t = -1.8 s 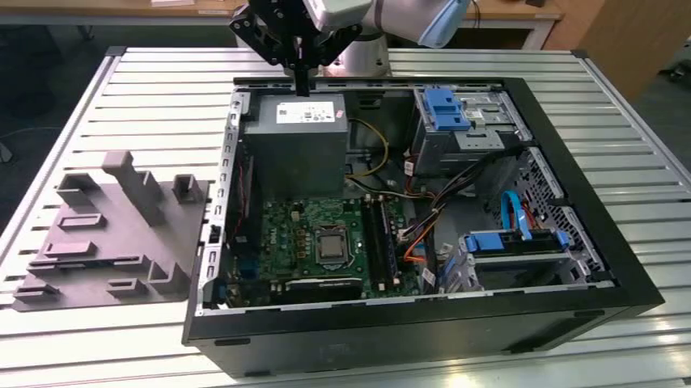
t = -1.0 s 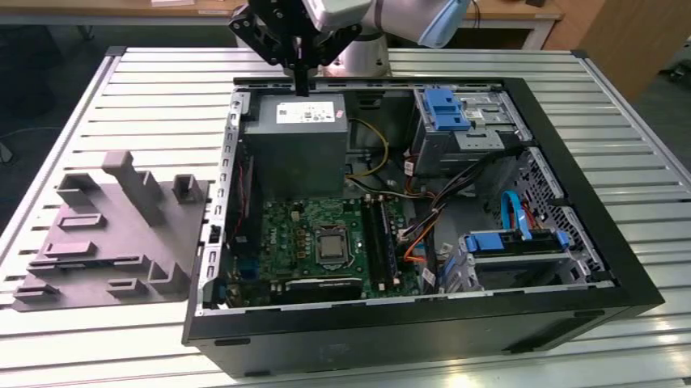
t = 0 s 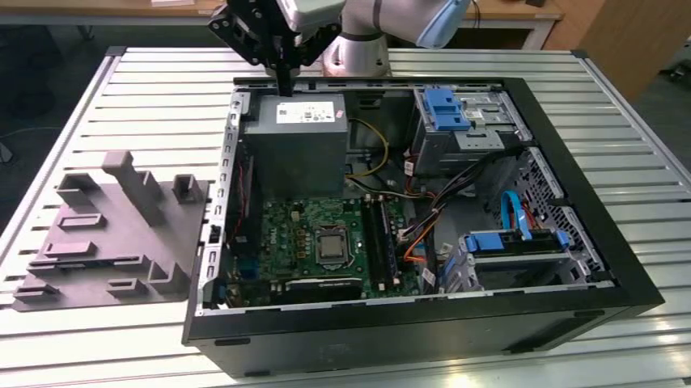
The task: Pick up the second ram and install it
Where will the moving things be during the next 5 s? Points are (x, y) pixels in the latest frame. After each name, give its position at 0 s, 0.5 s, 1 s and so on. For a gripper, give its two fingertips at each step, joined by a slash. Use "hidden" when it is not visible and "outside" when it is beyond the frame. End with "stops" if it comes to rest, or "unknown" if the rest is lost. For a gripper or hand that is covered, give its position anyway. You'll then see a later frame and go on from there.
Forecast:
gripper: (291, 98)/(291, 98) (282, 99)/(282, 99) (272, 99)/(271, 99) (259, 100)/(259, 100) (244, 100)/(244, 100) (226, 101)/(226, 101) (211, 101)/(210, 101) (192, 102)/(192, 102) (173, 103)/(173, 103) (153, 104)/(153, 104) (136, 105)/(135, 105)

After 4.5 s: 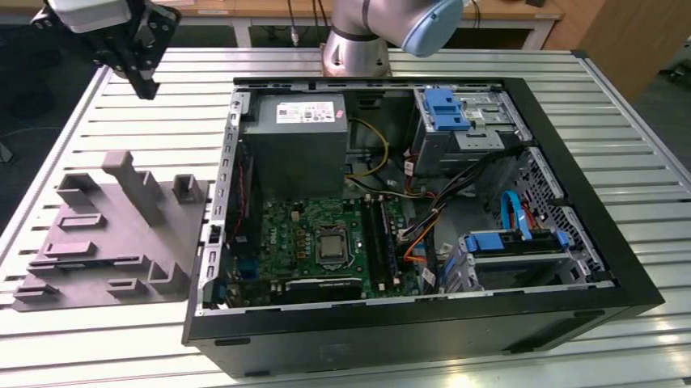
gripper: (153, 104)/(153, 104) (136, 105)/(135, 105) (118, 106)/(118, 106) (105, 107)/(105, 107) (98, 108)/(98, 108) (94, 113)/(94, 113) (90, 119)/(90, 119) (86, 125)/(86, 125) (81, 131)/(80, 131) (75, 136)/(74, 136) (69, 142)/(69, 142)

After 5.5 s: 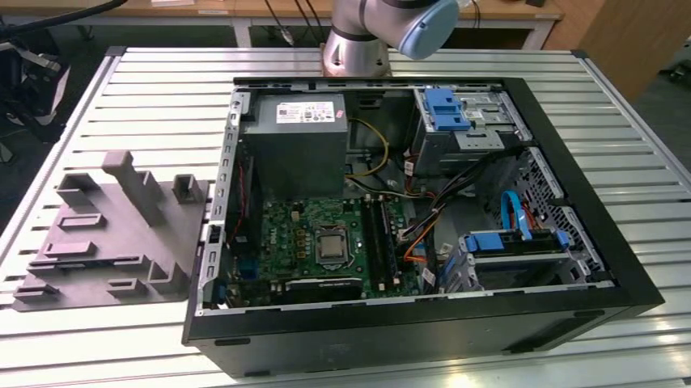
gripper: (64, 147)/(64, 147) (62, 152)/(62, 152) (61, 158)/(60, 158) (59, 163)/(59, 163) (56, 169)/(56, 169) (53, 175)/(53, 175) (50, 181)/(50, 181) stops

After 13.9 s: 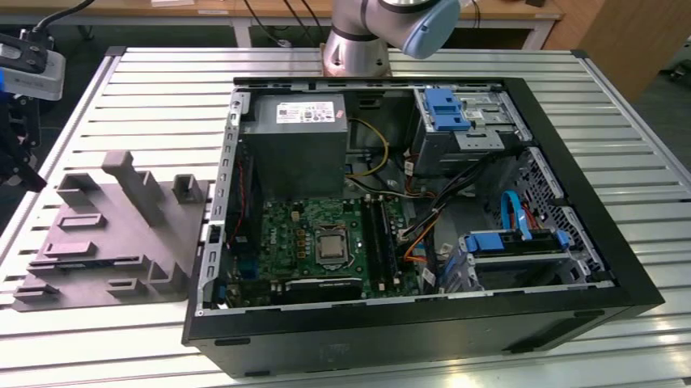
gripper: (47, 197)/(46, 197) (47, 200)/(47, 200) (48, 205)/(48, 206) (49, 212)/(49, 212) (51, 217)/(51, 217) (53, 219)/(53, 219) (53, 219)/(53, 220) (54, 221)/(54, 222) (55, 225)/(55, 225) (57, 228)/(56, 228) (57, 232)/(57, 232)

